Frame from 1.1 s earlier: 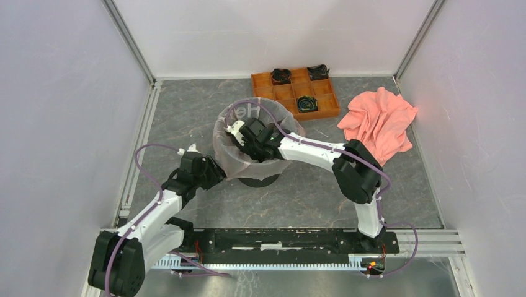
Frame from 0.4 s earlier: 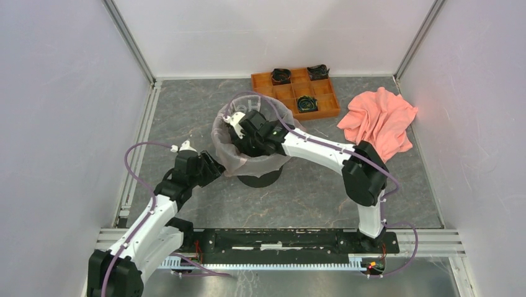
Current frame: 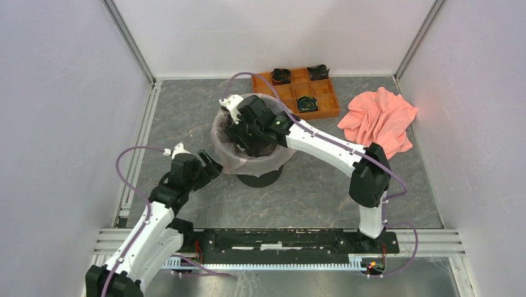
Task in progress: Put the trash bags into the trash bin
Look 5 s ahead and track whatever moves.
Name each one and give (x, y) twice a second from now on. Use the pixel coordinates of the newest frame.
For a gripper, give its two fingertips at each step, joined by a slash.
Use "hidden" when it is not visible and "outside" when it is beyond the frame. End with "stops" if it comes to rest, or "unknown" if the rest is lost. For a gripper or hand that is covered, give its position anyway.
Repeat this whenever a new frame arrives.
black trash bin lined with translucent pink bag: (256, 139) (258, 139) (258, 139) (258, 139) (257, 145) (262, 168) (258, 187) (256, 195) (257, 195) (257, 193) (275, 194)
robot's left gripper: (205, 177)/(220, 167) (188, 161)/(203, 147) (175, 146)/(194, 131) (193, 150)/(204, 134) (219, 153)/(230, 140) (238, 171)/(250, 161) (241, 164)/(253, 153) (239, 146)/(252, 133) (205, 160)/(220, 148) (211, 197)/(219, 193) (231, 214)/(240, 210)
robot's right gripper: (236, 143)/(249, 130) (259, 111)/(282, 92) (329, 111)/(357, 107) (307, 131)/(322, 133) (285, 145)/(296, 146) (290, 170)/(302, 169) (290, 157)/(304, 158) (288, 146)/(304, 146) (296, 140)/(314, 136) stops

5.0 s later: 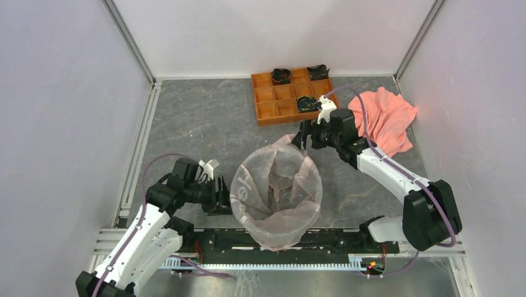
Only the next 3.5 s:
black trash bin lined with translucent pink bag: (276, 194) (284, 191) (284, 191) (282, 190) (274, 182) (270, 172) (267, 165) (270, 169)
robot's left gripper: (232, 212)/(241, 208) (224, 171)/(240, 163) (233, 151)/(248, 156) (247, 162)/(256, 165) (245, 151)/(247, 151) (240, 145)/(241, 145) (237, 141)/(239, 141) (199, 123)/(225, 128)
robot's right gripper: (293, 140)/(311, 136) (296, 138)/(314, 134) (296, 139)/(315, 134) (297, 140)/(316, 135) (299, 140)/(318, 133) (305, 129)/(326, 121) (331, 113)/(357, 107) (346, 118)/(375, 108)

